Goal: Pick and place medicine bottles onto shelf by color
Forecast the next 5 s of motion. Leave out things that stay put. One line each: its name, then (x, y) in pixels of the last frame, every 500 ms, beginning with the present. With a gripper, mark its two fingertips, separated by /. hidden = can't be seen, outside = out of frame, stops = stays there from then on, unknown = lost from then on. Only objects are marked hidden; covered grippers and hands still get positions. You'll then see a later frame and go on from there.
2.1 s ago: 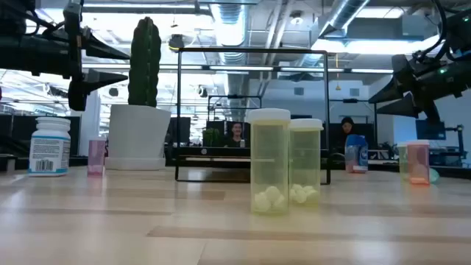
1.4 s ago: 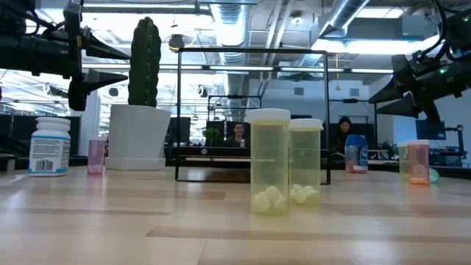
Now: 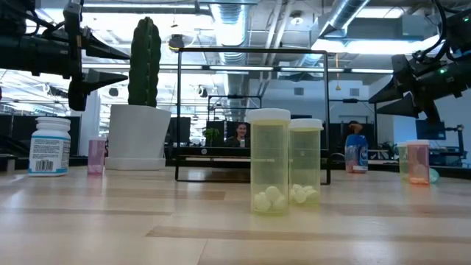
robot's left gripper: (129, 77)/(130, 60) (129, 76)/(130, 60) (128, 49)/(128, 32) (150, 58)/(156, 41) (148, 82)/(163, 72) (98, 98)/(119, 98) (94, 113)/(113, 118) (88, 129)/(108, 131) (92, 132)/(111, 135) (88, 147)/(108, 150) (92, 147)/(108, 149)

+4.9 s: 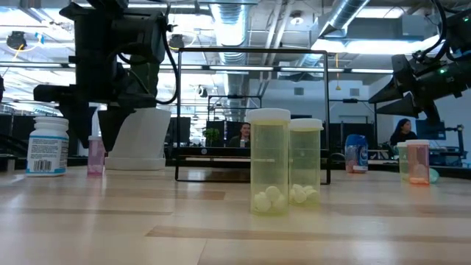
small pink pill bottle: (96, 157) (121, 140) (145, 124) (176, 116) (218, 124) (230, 129) (226, 132) (224, 138) stops
robot's left gripper: (90, 147)/(108, 150) (99, 146)/(108, 147) (145, 118)/(153, 118) (173, 111)/(181, 110) (216, 120)/(224, 120) (228, 124)/(235, 124) (222, 126)/(228, 126) (222, 133)/(228, 133) (221, 133)/(227, 133) (220, 136)/(226, 136) (220, 135)/(230, 135)

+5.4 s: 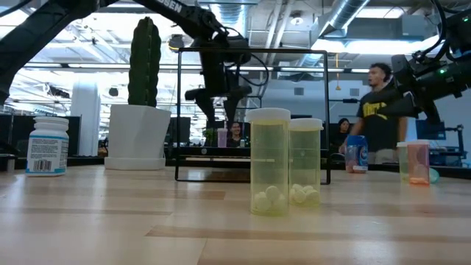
white medicine bottle with blue label: (48, 146) (48, 146) (48, 146) (48, 146) (48, 146) (48, 146) (48, 146) (48, 146) (47, 146) (73, 139) (116, 126)
robot's left gripper: (215, 122)/(231, 123) (214, 93)/(233, 93) (211, 68)/(234, 68) (212, 67)/(230, 65) (124, 72)/(144, 74) (49, 101)/(76, 102) (32, 117)/(75, 119) (19, 131)/(72, 134) (35, 132)/(62, 134) (59, 125)/(81, 124) (108, 114)/(124, 115)

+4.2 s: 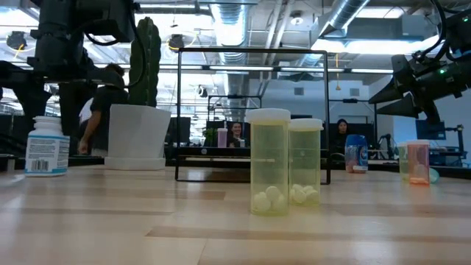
white medicine bottle with blue label: (47, 146) (90, 133) (134, 122) (179, 119) (210, 120) (216, 127) (220, 132) (223, 133) stops
robot's left gripper: (42, 132)/(63, 132) (75, 121)/(94, 121) (132, 111)/(147, 111) (175, 108)/(188, 108) (206, 111)/(217, 111) (211, 116)/(221, 116) (215, 122)/(224, 121) (218, 126)/(226, 125) (219, 126)/(227, 125) (221, 126)/(233, 124) (222, 112)/(238, 109)

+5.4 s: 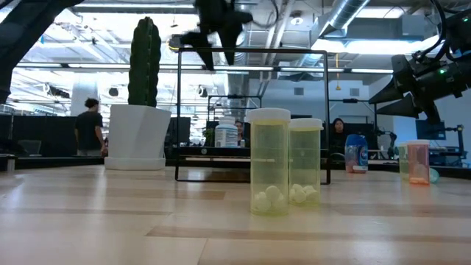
robot's left gripper: (212, 70)/(230, 65) (190, 44)/(204, 39) (105, 43)/(119, 40) (5, 74)/(22, 69) outside outside outside outside outside outside outside

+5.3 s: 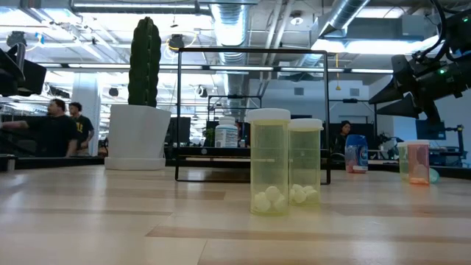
robot's left gripper: outside outside outside (1, 177)/(5, 180) outside (4, 174)/(6, 175) (142, 59)/(147, 51) outside outside outside outside
robot's right gripper: (367, 104)/(376, 114) (367, 104)/(376, 115) (367, 104)/(376, 115) (367, 104)/(376, 115) (367, 104)/(376, 115) (367, 104)/(376, 115) (367, 104)/(376, 115) (367, 104)/(376, 115) (364, 81)/(370, 97) outside outside

